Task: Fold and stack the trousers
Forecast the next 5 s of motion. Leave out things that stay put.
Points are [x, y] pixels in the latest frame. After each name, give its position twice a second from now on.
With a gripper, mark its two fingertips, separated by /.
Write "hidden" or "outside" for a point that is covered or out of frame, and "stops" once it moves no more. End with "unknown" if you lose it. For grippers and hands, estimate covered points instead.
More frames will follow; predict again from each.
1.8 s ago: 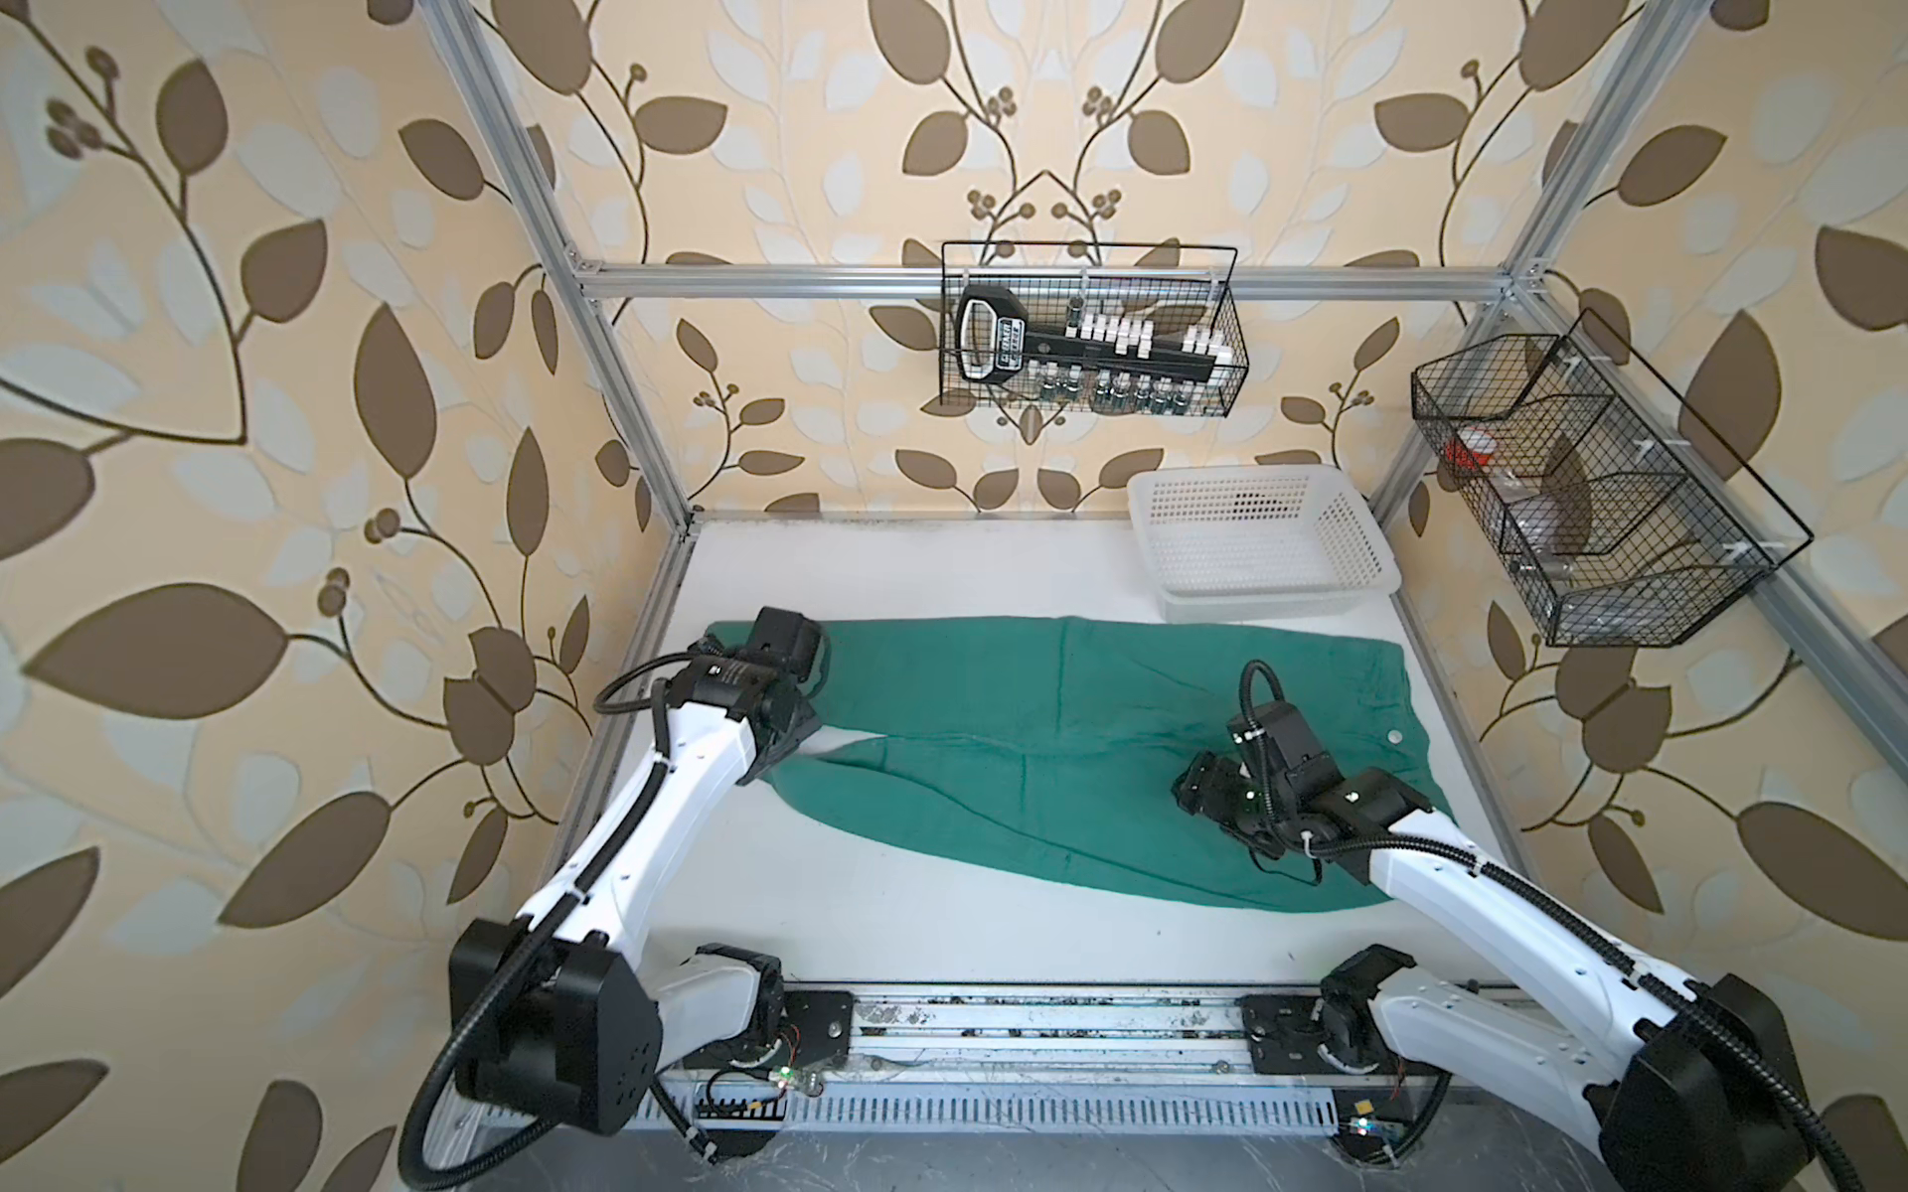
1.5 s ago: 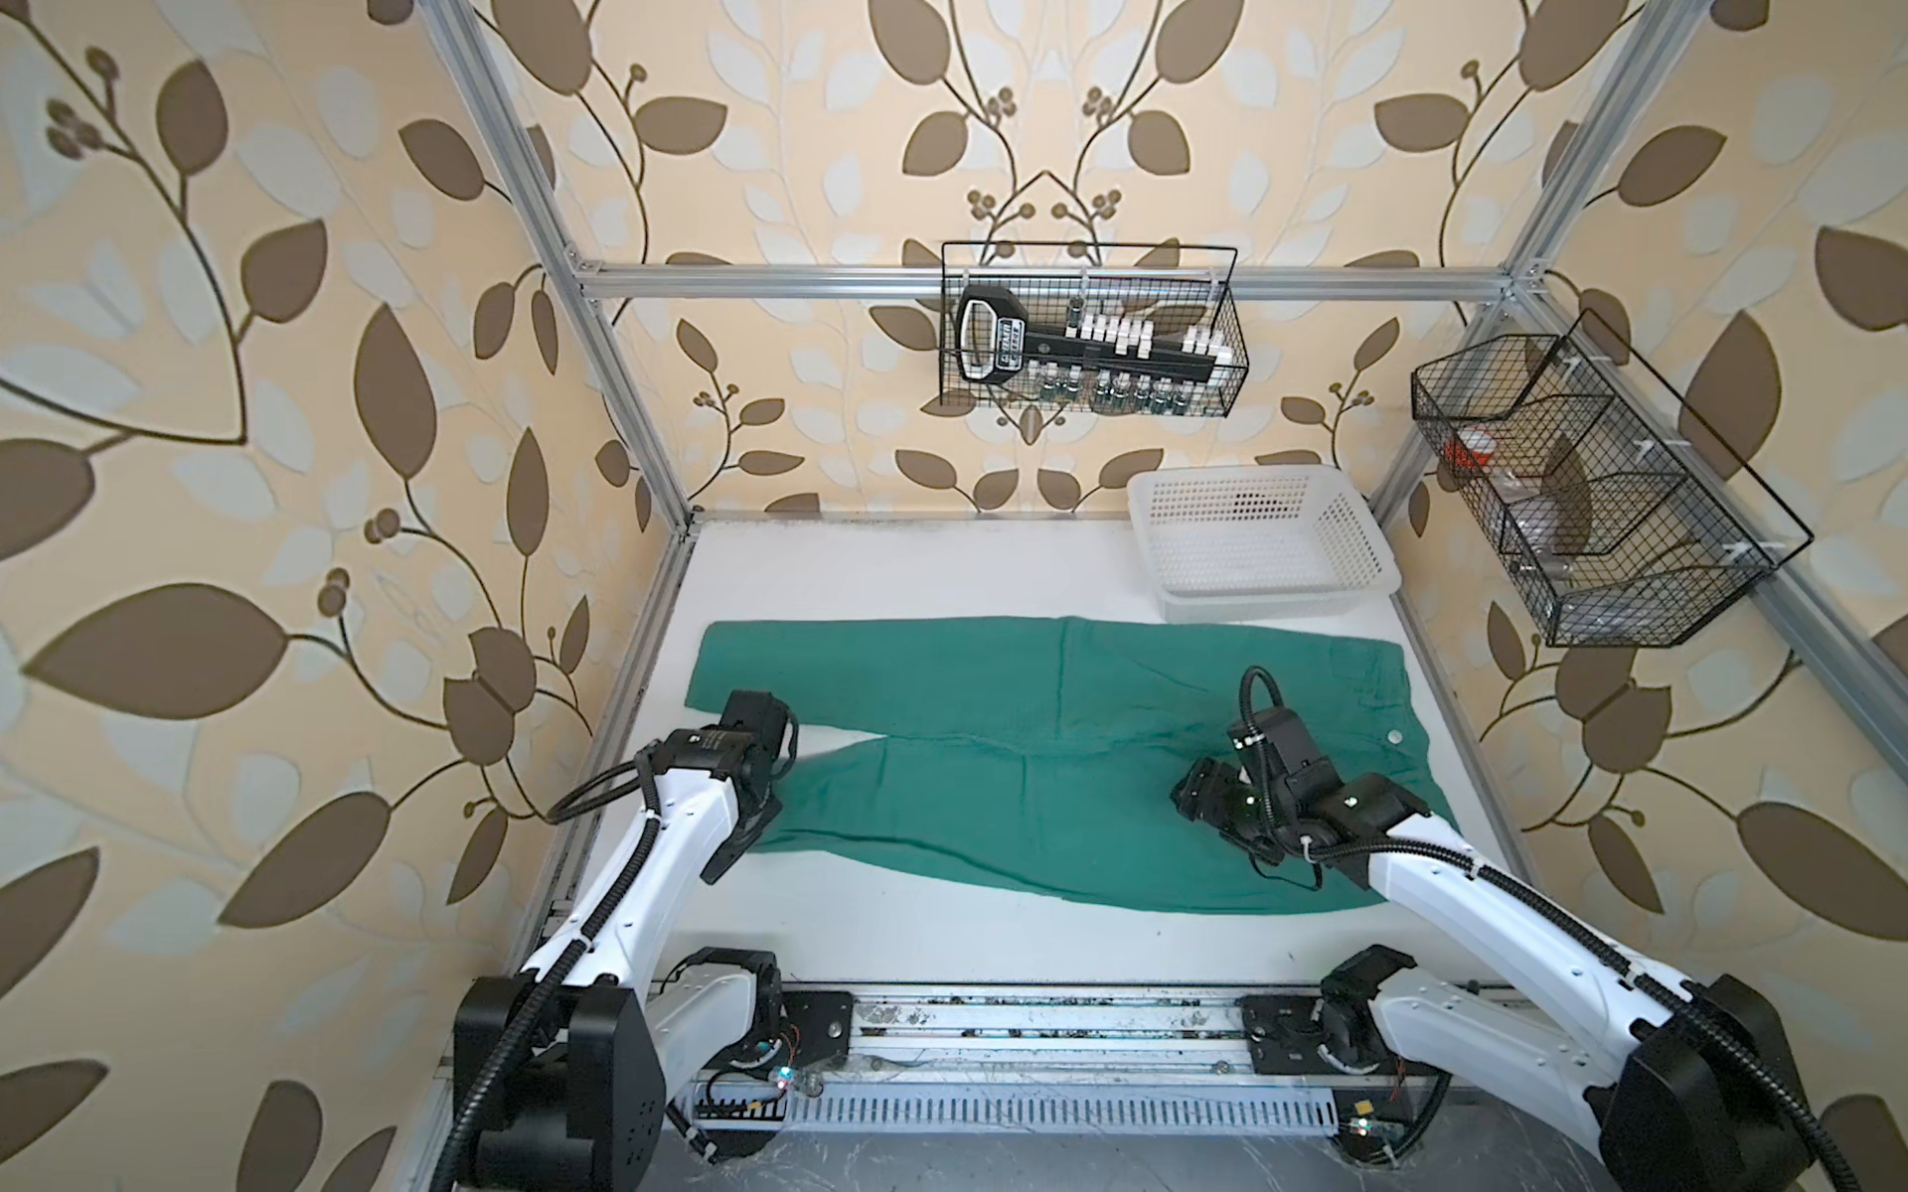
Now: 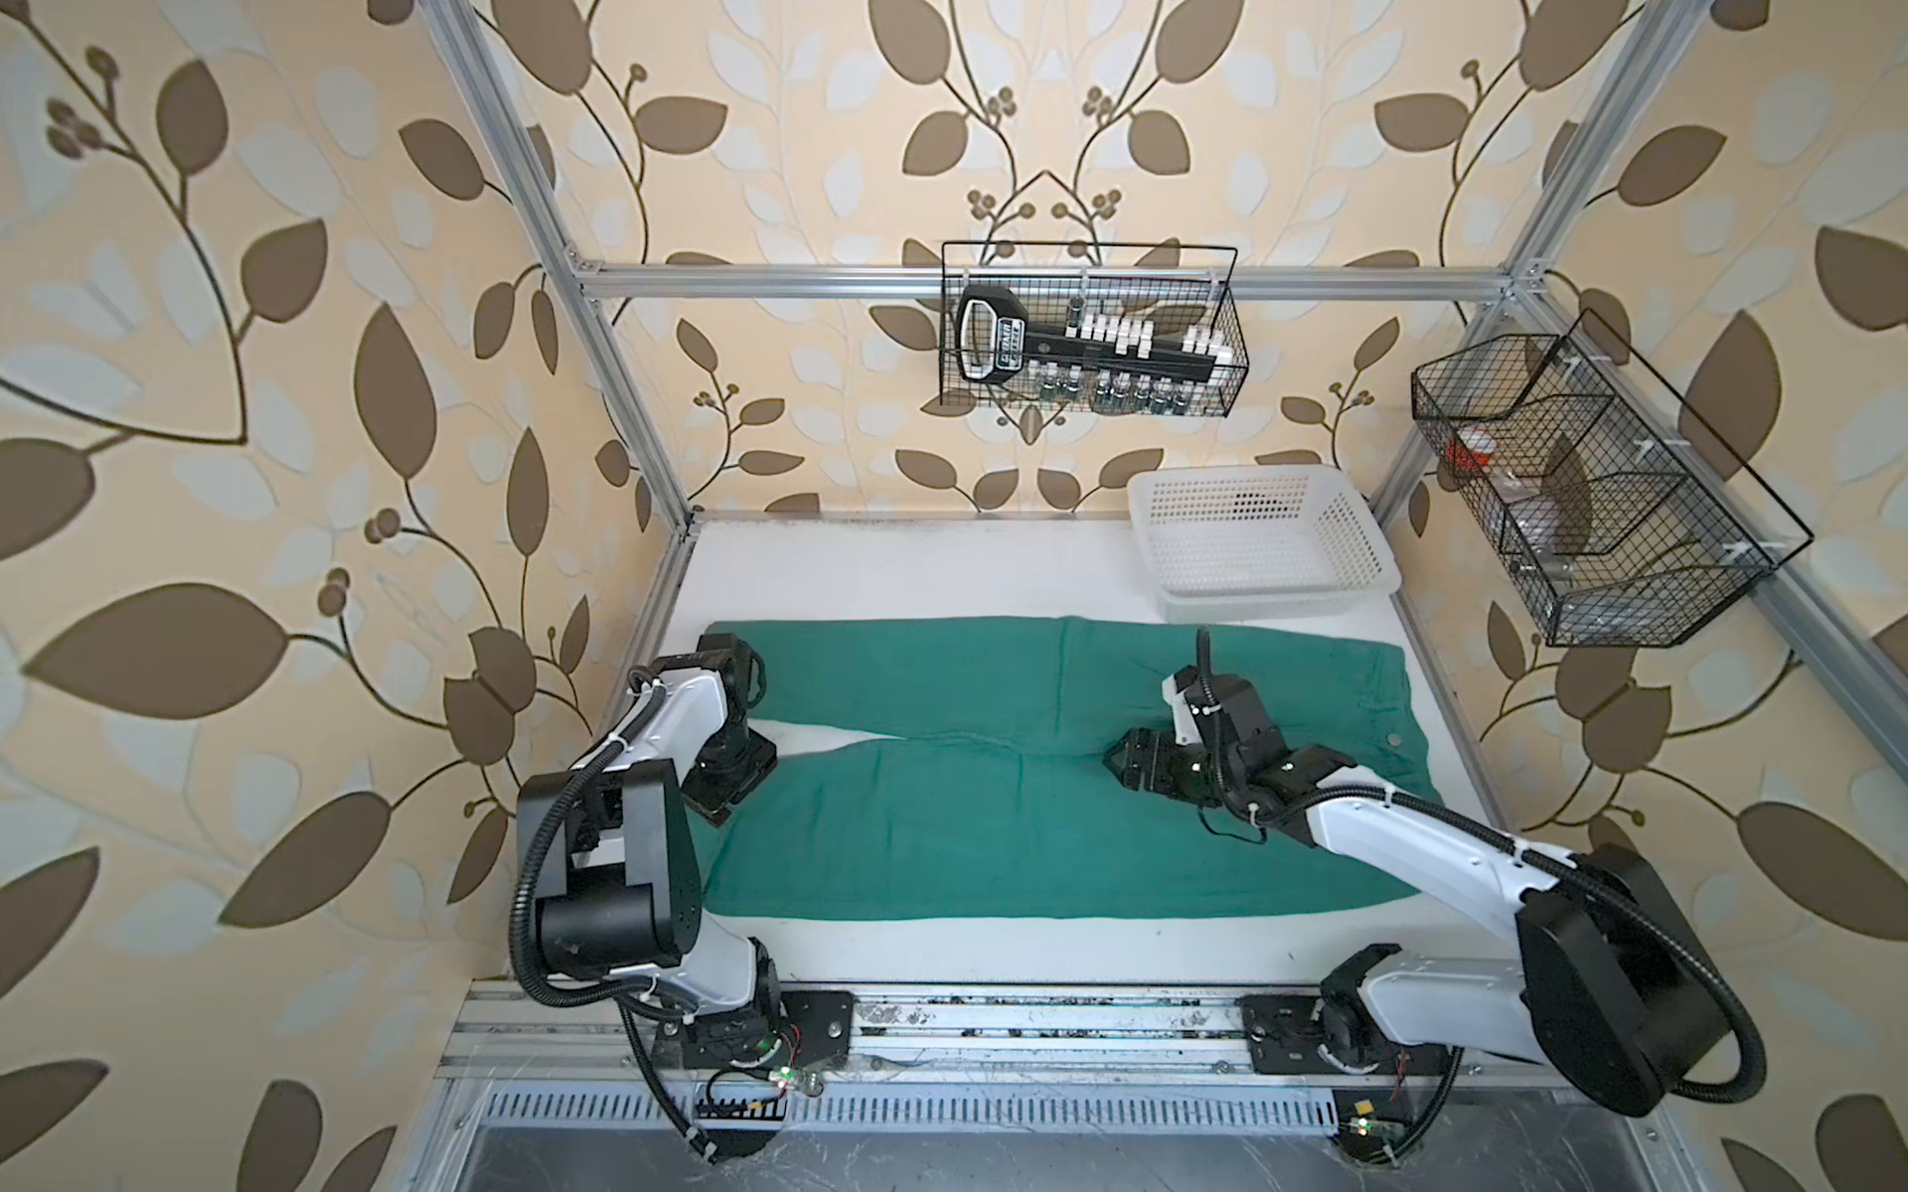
robot's left gripper: [715, 823]/[746, 791] [727, 816]/[734, 808] [700, 824]/[701, 823] [611, 901]/[611, 900] [587, 906]/[612, 852] [711, 784]/[758, 733] [790, 801]/[837, 759] [786, 796]/[835, 757] [746, 789]/[798, 745] [750, 706]/[796, 661] [765, 649]/[794, 608]
robot's right gripper: [1105, 759]/[1157, 772] [1074, 759]/[1126, 767] [1076, 755]/[1130, 763] [1098, 755]/[1154, 765] [1145, 730]/[1204, 746] [1216, 728]/[1275, 760] [1243, 760]/[1299, 803] [1257, 784]/[1310, 838] [1324, 789]/[1383, 853] [1322, 702]/[1377, 754] [1297, 667]/[1349, 709]

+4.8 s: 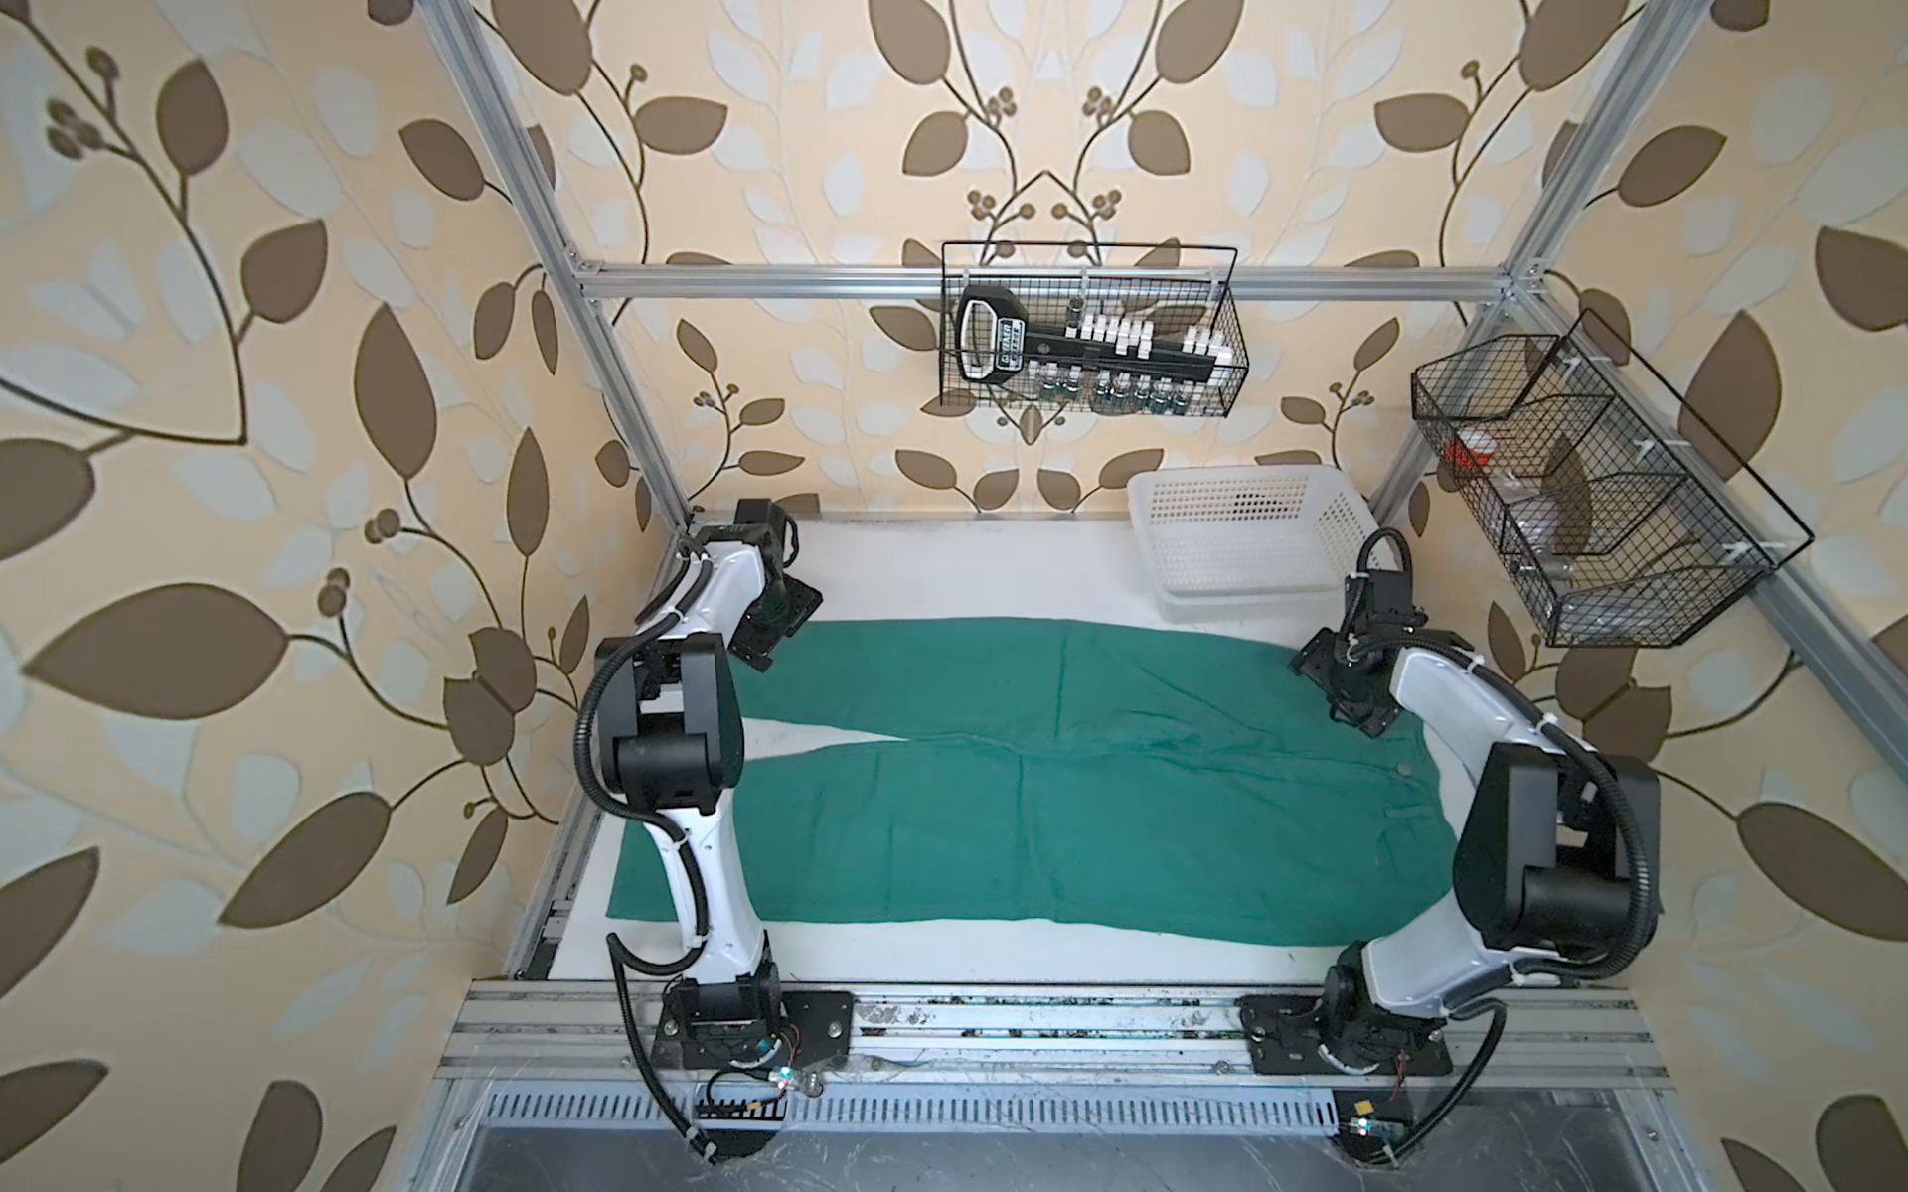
green trousers: [1049, 787] [1049, 787] [1049, 787] [1049, 788] [1049, 790] [1049, 790] [1049, 790] [1046, 789] [1040, 787] [1040, 810] [1048, 828]
robot's left gripper: [765, 663]/[801, 620] [744, 642]/[766, 607] [746, 636]/[761, 617] [743, 642]/[743, 641] [728, 654]/[728, 654] [719, 661]/[720, 661] [715, 662]/[716, 661] [706, 644]/[706, 643] [652, 651]/[652, 650] [658, 677]/[658, 676] [637, 718]/[637, 717]
robot's right gripper: [1307, 668]/[1358, 712] [1303, 662]/[1355, 704] [1307, 655]/[1360, 698] [1314, 628]/[1368, 673] [1318, 633]/[1358, 675] [1327, 639]/[1359, 676] [1331, 655]/[1347, 671] [1348, 655]/[1350, 657] [1371, 664]/[1373, 666] [1400, 705]/[1401, 707] [1424, 775]/[1425, 777]

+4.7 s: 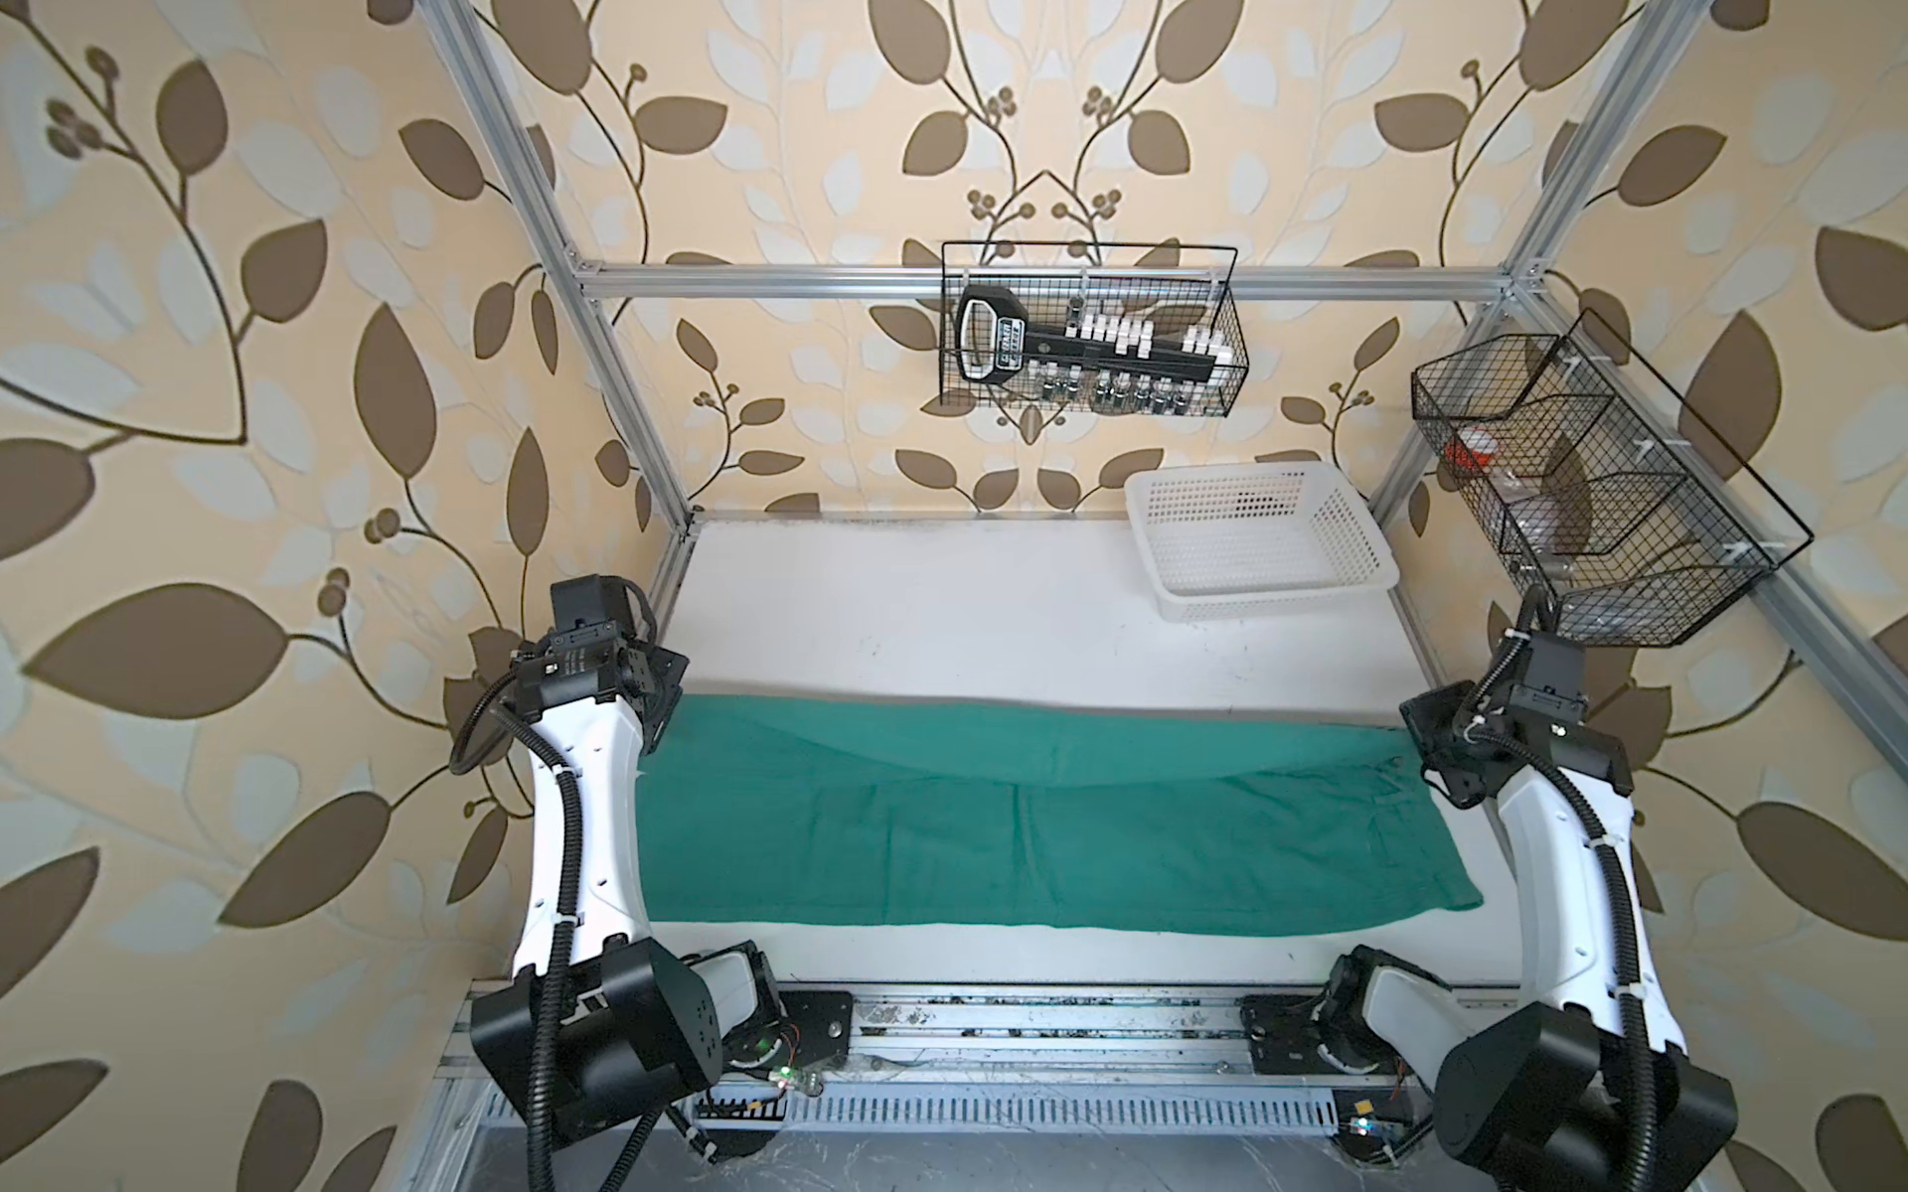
green trousers: [1040, 819] [1053, 834] [1055, 837] [1061, 837] [1061, 823] [1061, 782] [1059, 745] [1048, 719] stops
robot's left gripper: [653, 702]/[653, 701] [643, 752]/[643, 751] [635, 808]/[635, 806] [666, 848]/[666, 847] [695, 853]/[695, 852] [700, 786]/[700, 785] [697, 711]/[697, 710] [666, 611]/[667, 611] [682, 550]/[683, 550] [682, 523]/[682, 523] [688, 565]/[688, 564]
robot's right gripper: [1422, 732]/[1423, 734] [1423, 802]/[1424, 804] [1431, 847]/[1432, 850] [1396, 874]/[1399, 879] [1352, 847]/[1356, 852] [1364, 799]/[1367, 804] [1366, 758]/[1369, 763] [1402, 677]/[1405, 682] [1390, 626]/[1393, 631] [1378, 601]/[1381, 606] [1380, 619]/[1382, 624]

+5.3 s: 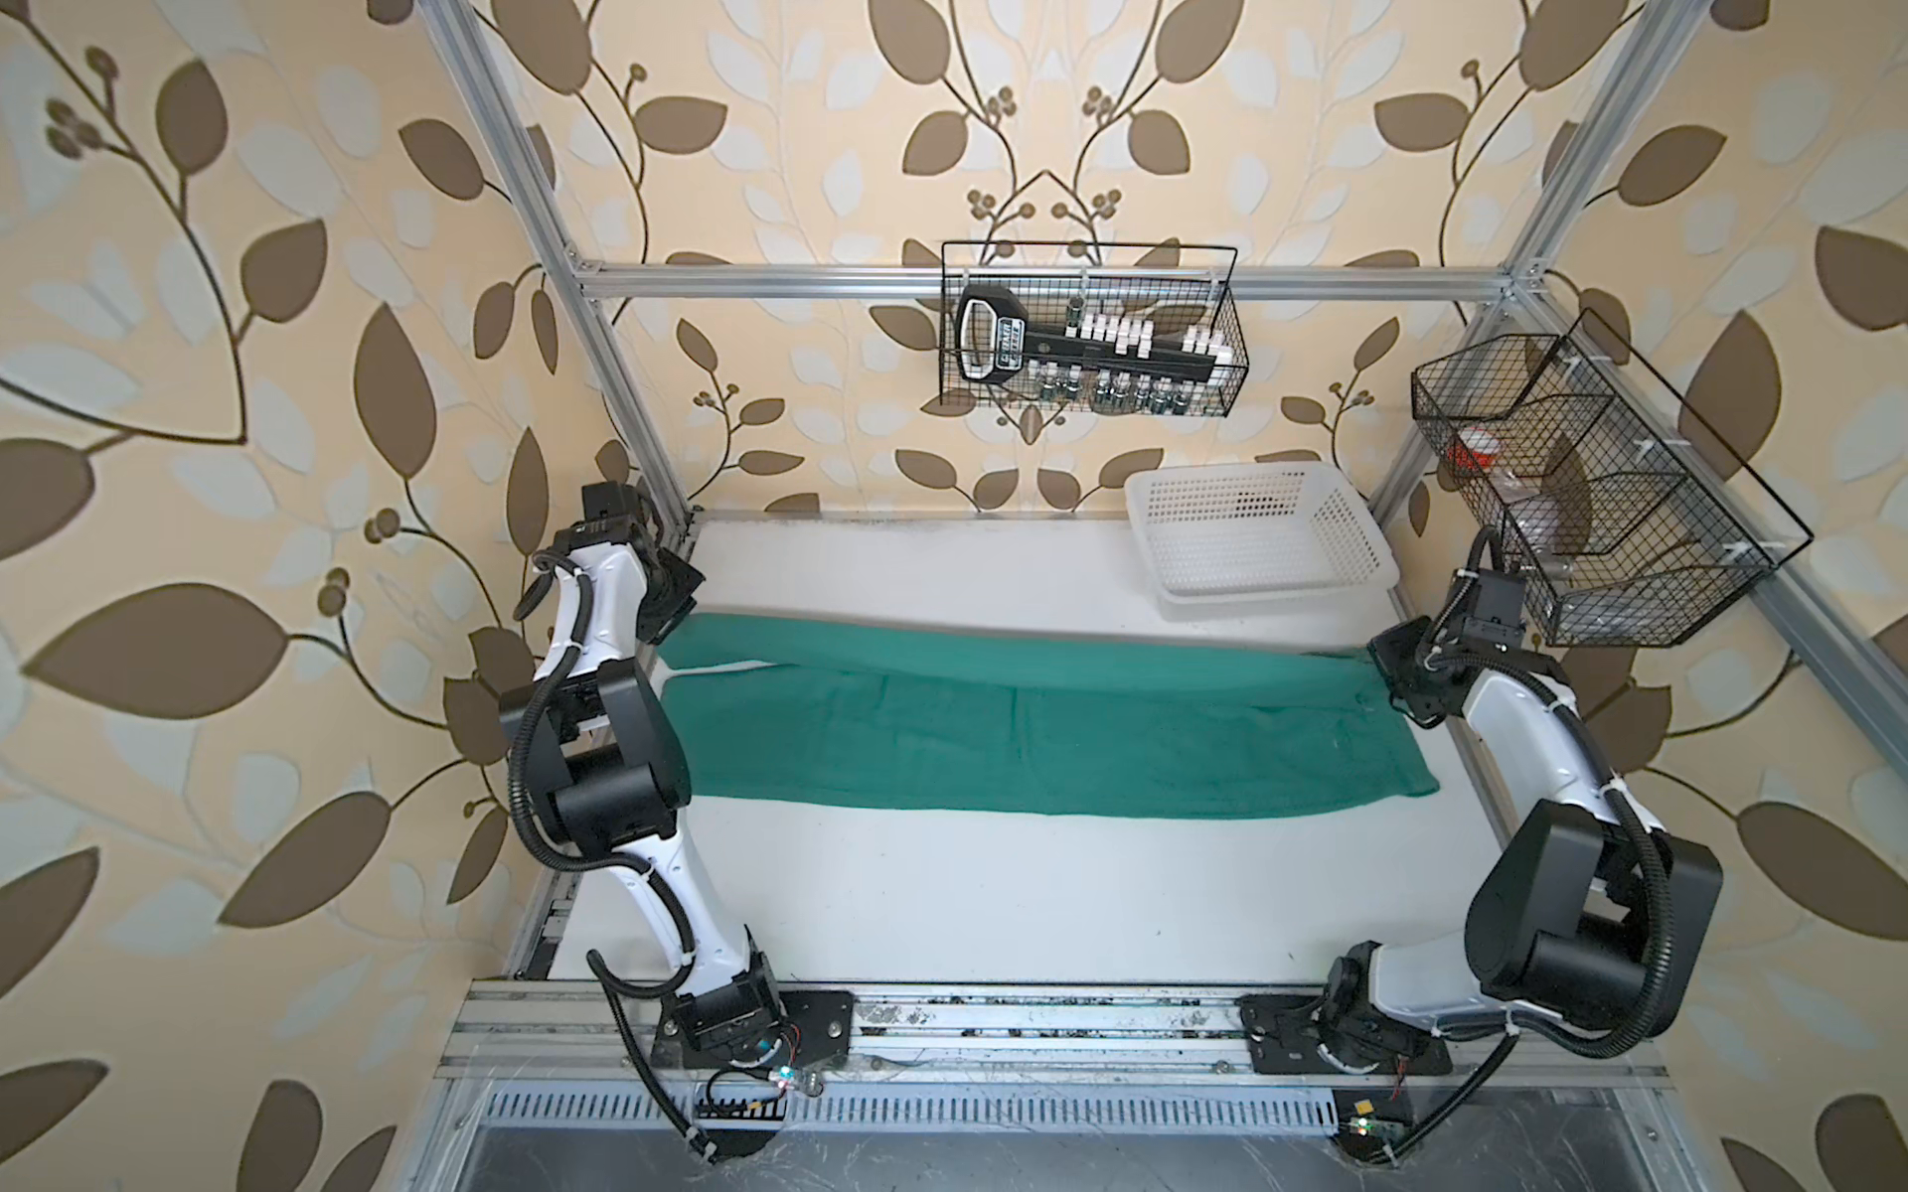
robot's left gripper: [679, 613]/[680, 613] [676, 680]/[676, 679] [672, 732]/[672, 731] [676, 762]/[676, 761] [653, 770]/[663, 750] [725, 742]/[748, 710] [818, 739]/[845, 714] [825, 747]/[853, 724] [818, 785]/[847, 763] [802, 810]/[832, 787] [741, 785]/[768, 751]
robot's right gripper: [1386, 661]/[1388, 666] [1382, 729]/[1385, 734] [1384, 769]/[1389, 777] [1379, 777]/[1391, 797] [1381, 748]/[1409, 791] [1237, 694]/[1275, 720] [1077, 744]/[1111, 747] [1034, 768]/[1064, 764] [1027, 812]/[1054, 802] [996, 786]/[1021, 775] [966, 819]/[987, 798]

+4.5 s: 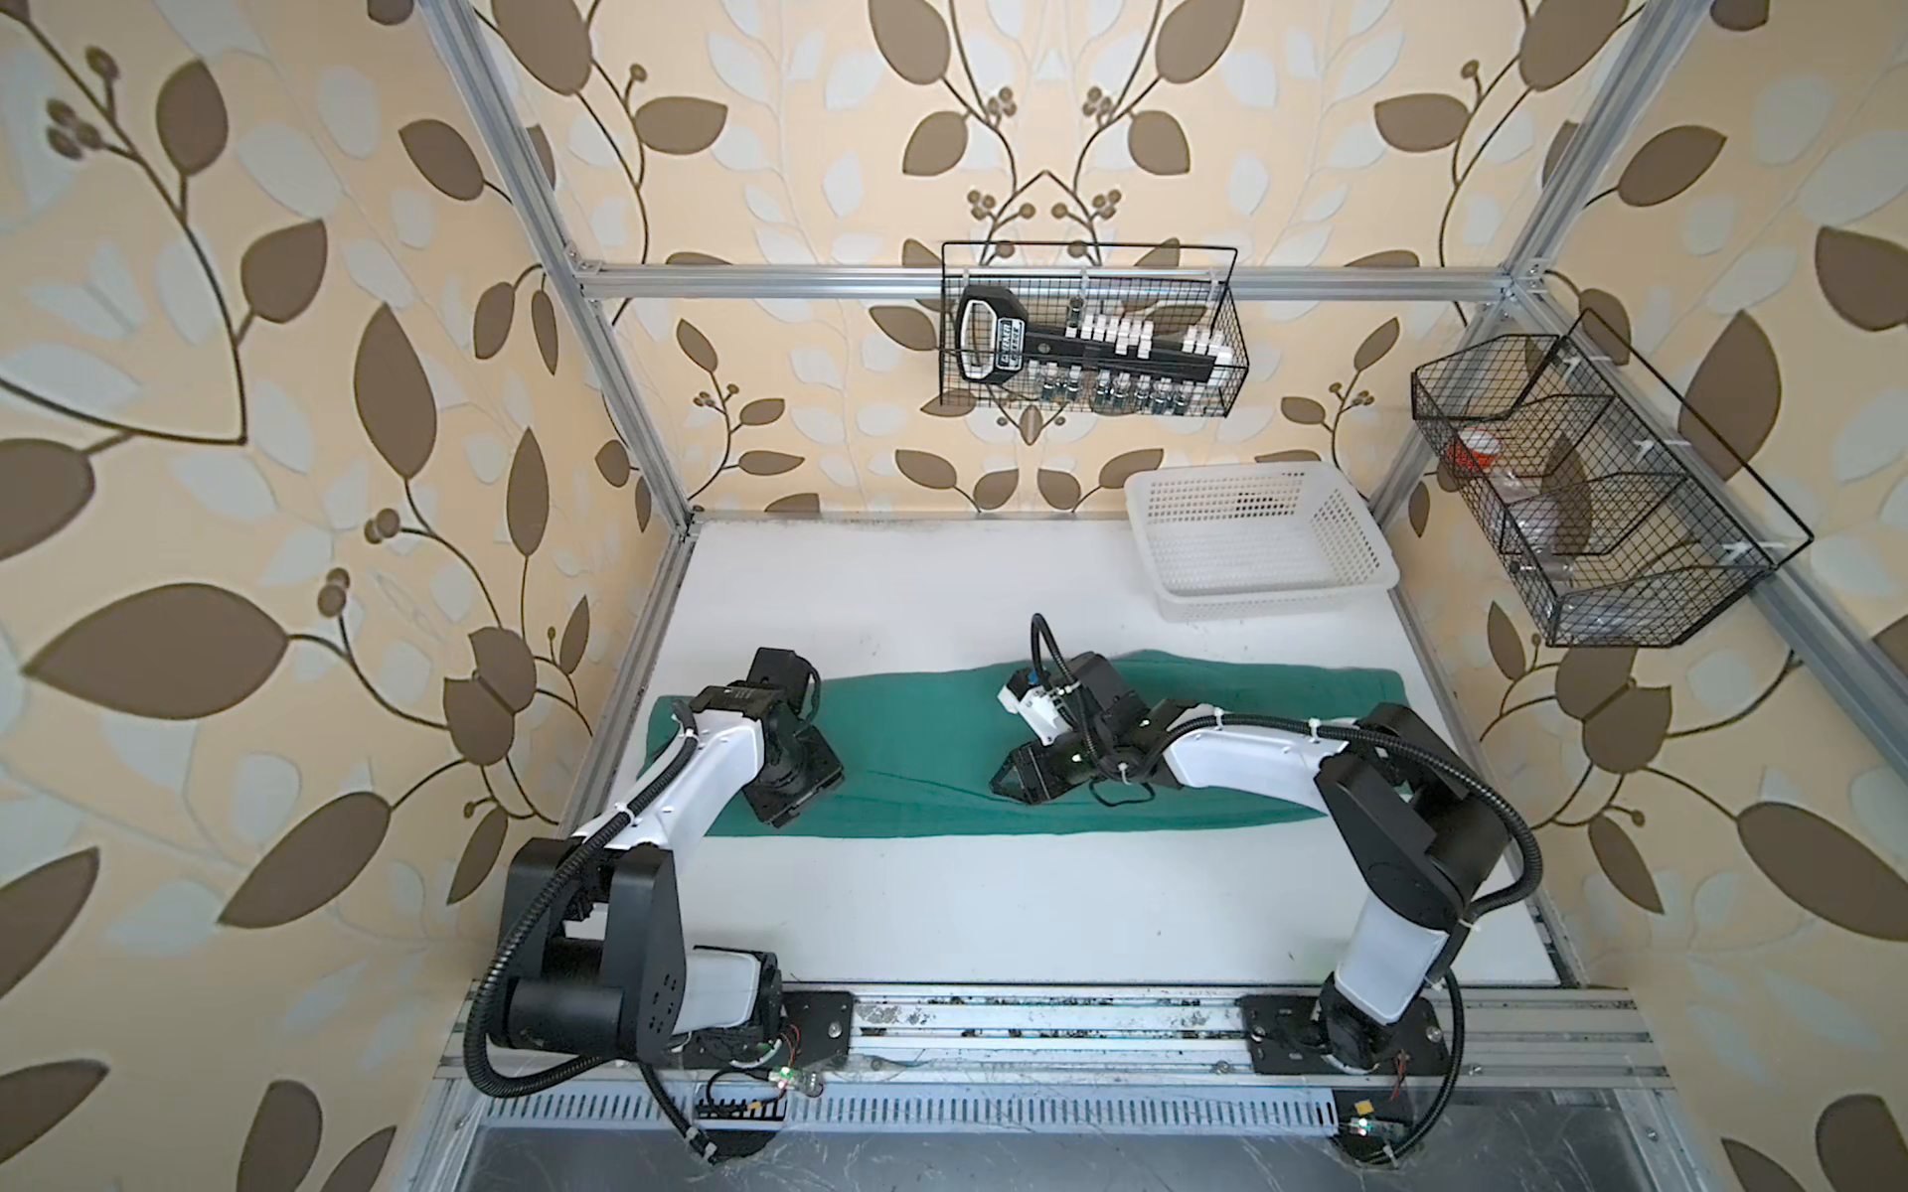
robot's left gripper: [799, 809]/[830, 787] [738, 787]/[765, 752] [728, 768]/[749, 731] [727, 771]/[743, 748] [732, 767]/[733, 766] [704, 754]/[705, 753] [689, 761]/[710, 736] [683, 771]/[701, 751] [675, 793]/[686, 781] [673, 797]/[679, 790] [661, 782]/[662, 782]
robot's right gripper: [993, 787]/[1017, 775] [965, 821]/[985, 800] [964, 809]/[969, 803] [962, 811]/[963, 809] [961, 812]/[963, 810] [962, 813]/[963, 811] [962, 816]/[964, 814] [955, 831]/[957, 829] stops

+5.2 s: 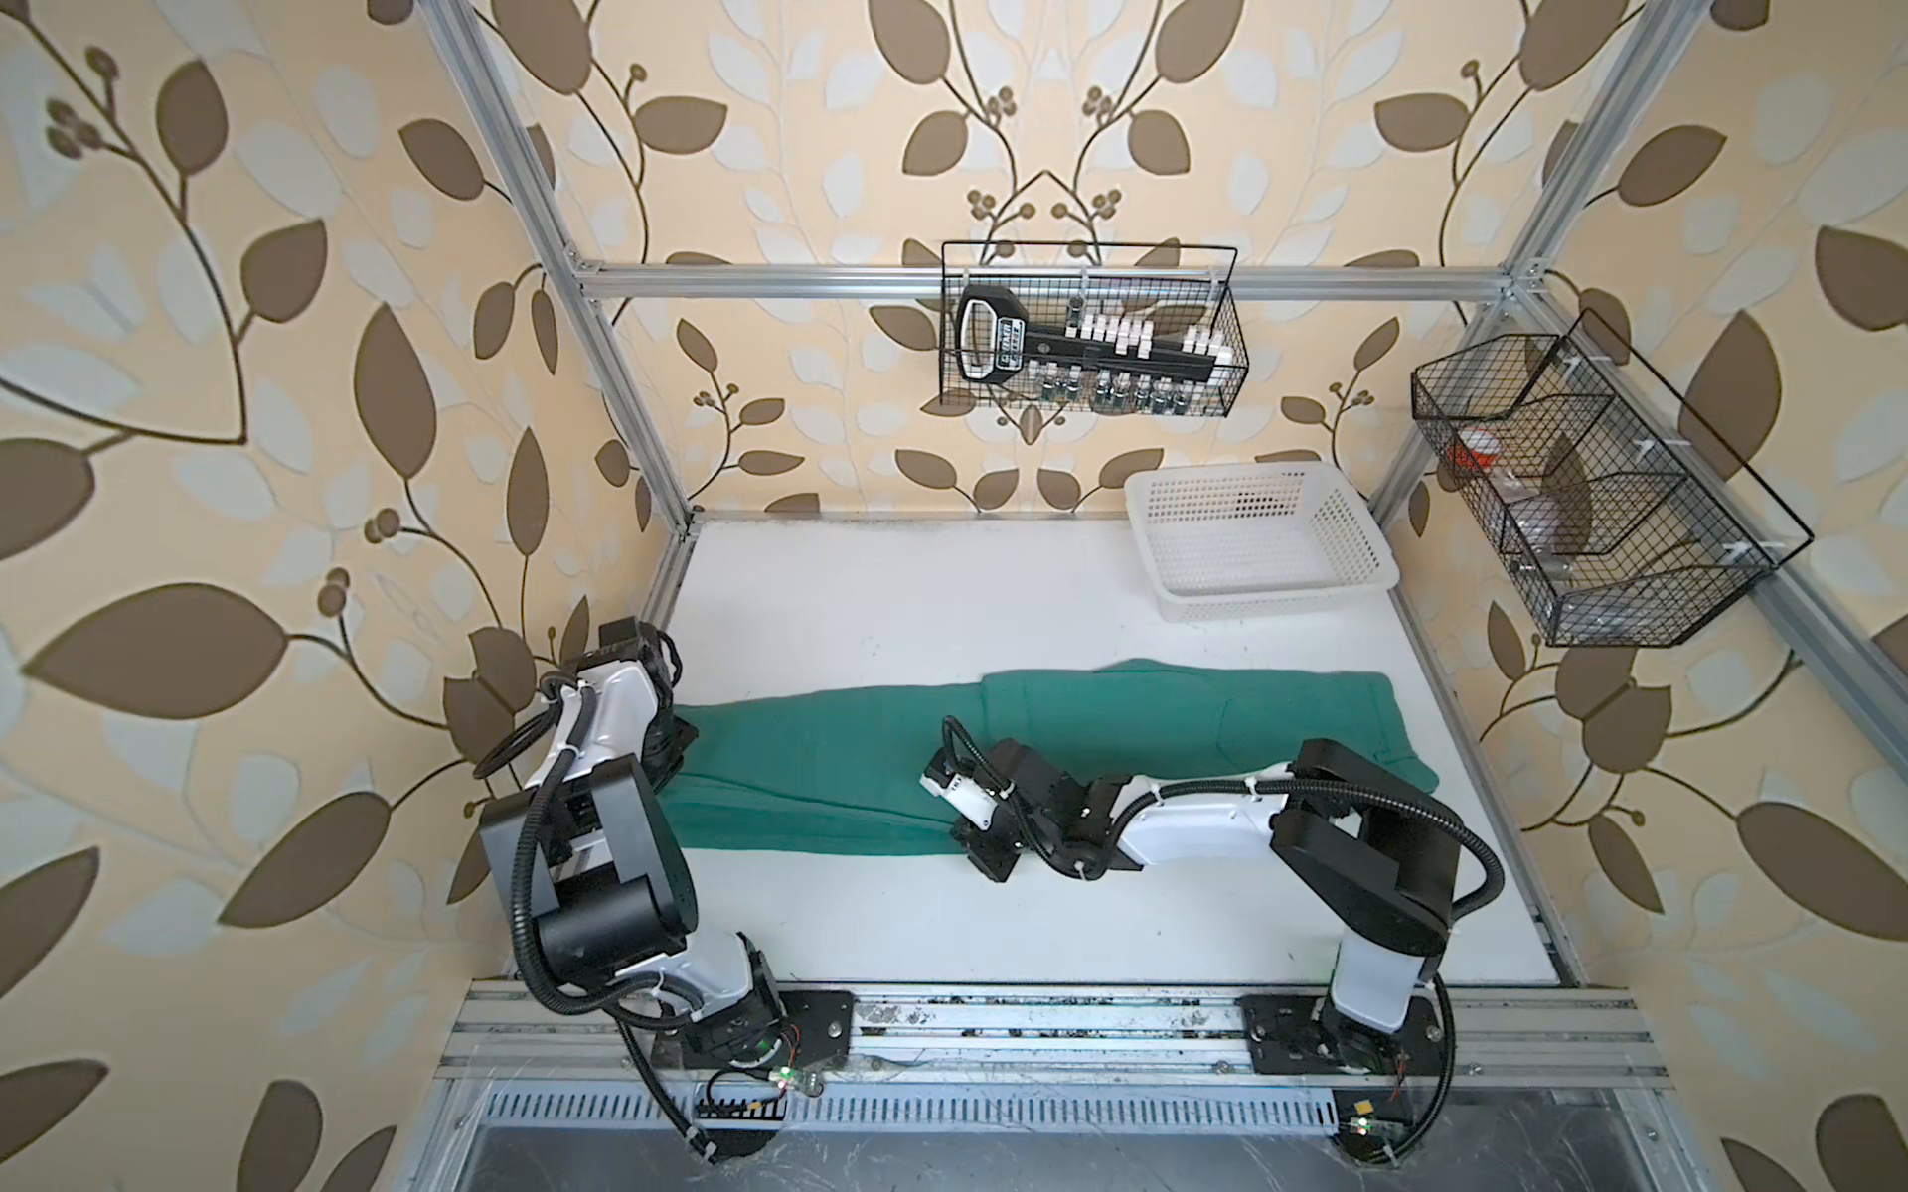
green trousers: [1031, 763] [1031, 766] [1031, 769] [1031, 769] [1031, 769] [1059, 769] [1076, 769] [1082, 766] [1082, 766] [1073, 764] [1045, 757]
robot's left gripper: [647, 792]/[648, 791] [645, 841]/[646, 840] [637, 873]/[638, 872] [620, 876]/[644, 837] [642, 834]/[684, 777] [642, 805]/[688, 751] [656, 804]/[705, 756] [663, 806]/[717, 771] [706, 768]/[716, 761] [686, 773]/[689, 772] [640, 716]/[643, 715]
robot's right gripper: [953, 836]/[955, 832] [952, 861]/[956, 853] [962, 822]/[975, 805] [1033, 807]/[1060, 793] [1115, 755]/[1156, 755] [1221, 727]/[1264, 752] [1245, 721]/[1292, 752] [1226, 697]/[1276, 723] [1224, 698]/[1275, 722] [1212, 699]/[1263, 721] [1187, 701]/[1237, 721]

